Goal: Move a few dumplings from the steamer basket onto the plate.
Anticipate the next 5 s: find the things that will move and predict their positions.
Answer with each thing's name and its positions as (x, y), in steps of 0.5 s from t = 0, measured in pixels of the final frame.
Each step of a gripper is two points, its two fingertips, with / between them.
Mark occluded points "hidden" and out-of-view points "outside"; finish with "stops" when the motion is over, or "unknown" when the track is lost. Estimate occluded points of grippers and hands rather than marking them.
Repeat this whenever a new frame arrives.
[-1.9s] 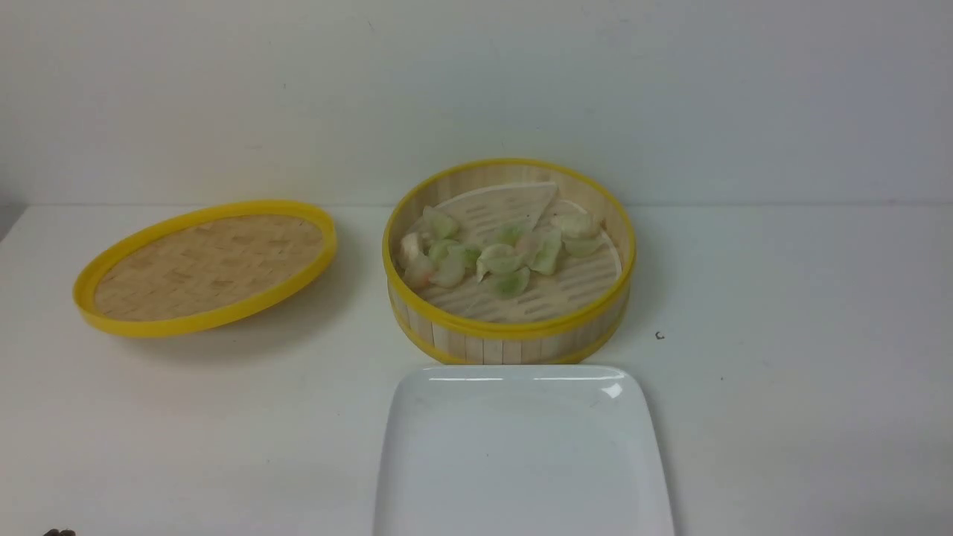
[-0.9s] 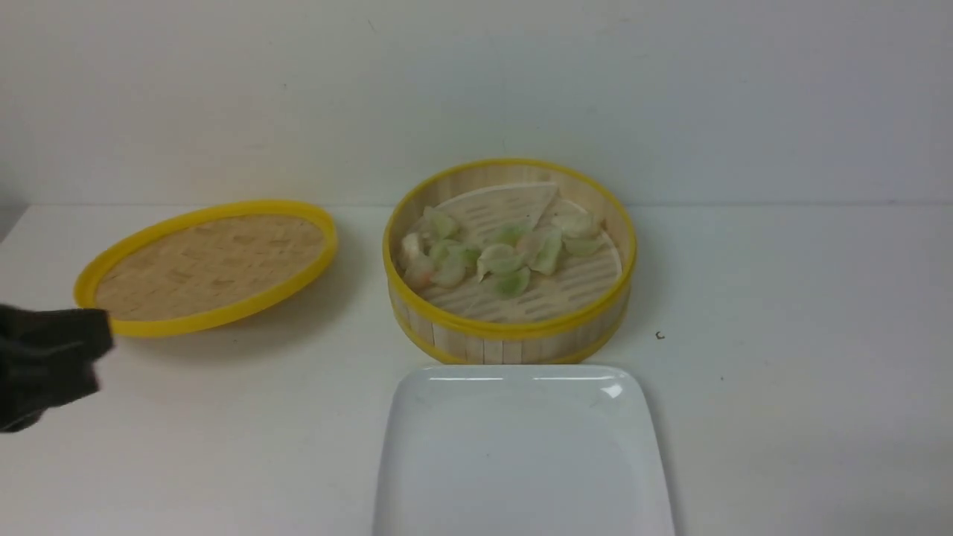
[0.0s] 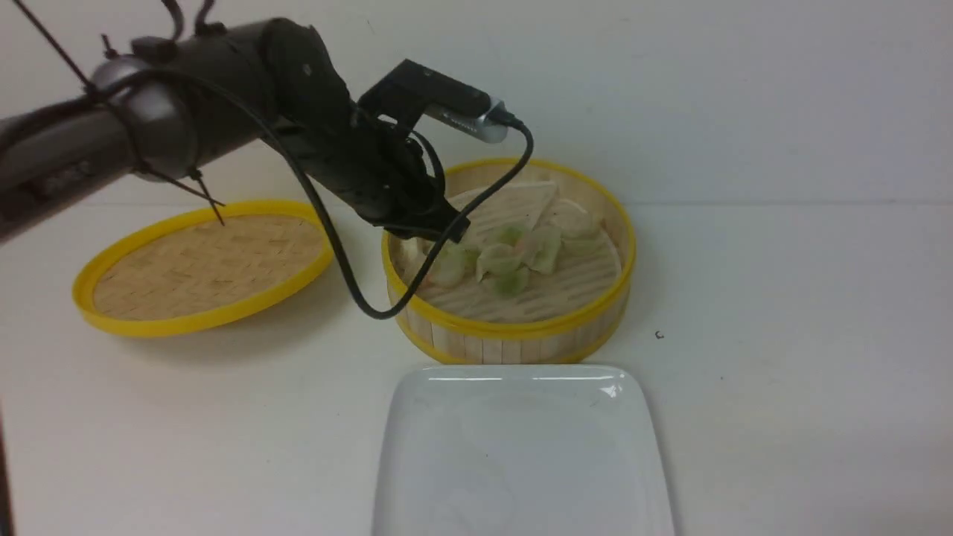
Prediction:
pink dumpling: (420, 272) hidden hidden (426, 345) (501, 451) (532, 502) (554, 498) stops
green dumpling: (502, 261) (502, 261) (502, 261) (502, 261) (502, 261) (502, 261) hidden (503, 284) (505, 280) hidden hidden
green dumpling: (508, 281) (508, 281) (508, 281) (508, 281) (508, 281) (508, 281) (478, 287) (471, 292) stops
robot's left gripper: (433, 226)/(436, 228) (420, 243)/(450, 264) (426, 261)/(437, 269) (413, 250)/(428, 257) (490, 457)/(509, 475) (485, 234)/(533, 254) (483, 263)/(521, 287) (499, 282)/(501, 284) (504, 262)/(506, 263) (495, 282)/(529, 300) (493, 293)/(509, 302)

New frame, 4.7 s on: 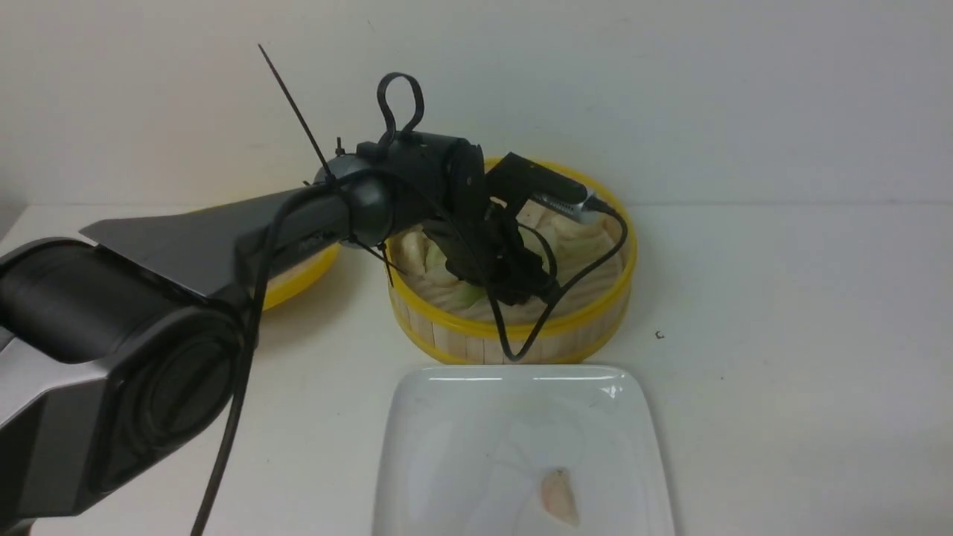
green dumpling: (469, 293) hidden hidden (469, 290) hidden hidden hidden hidden (503, 437) (515, 484) (518, 478)
robot's left gripper: (501, 284)/(525, 298) (474, 282)/(491, 292) (460, 475)/(477, 487) (472, 349)/(512, 383) (454, 240)/(473, 250) (453, 277)/(481, 293) (465, 272)/(474, 276) (500, 243)/(511, 247) (503, 417)/(517, 424) (519, 368)/(535, 374) (447, 195)/(447, 195)

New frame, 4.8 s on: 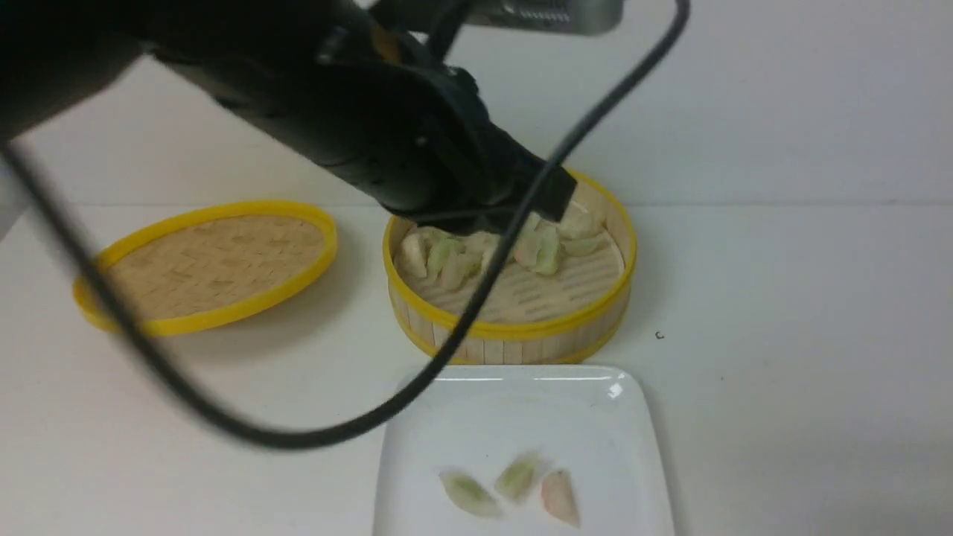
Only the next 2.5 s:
robot's left gripper: (516, 221)/(516, 221) (305, 260)/(305, 260) (91, 341)/(91, 341) (96, 446)/(96, 446) outside outside

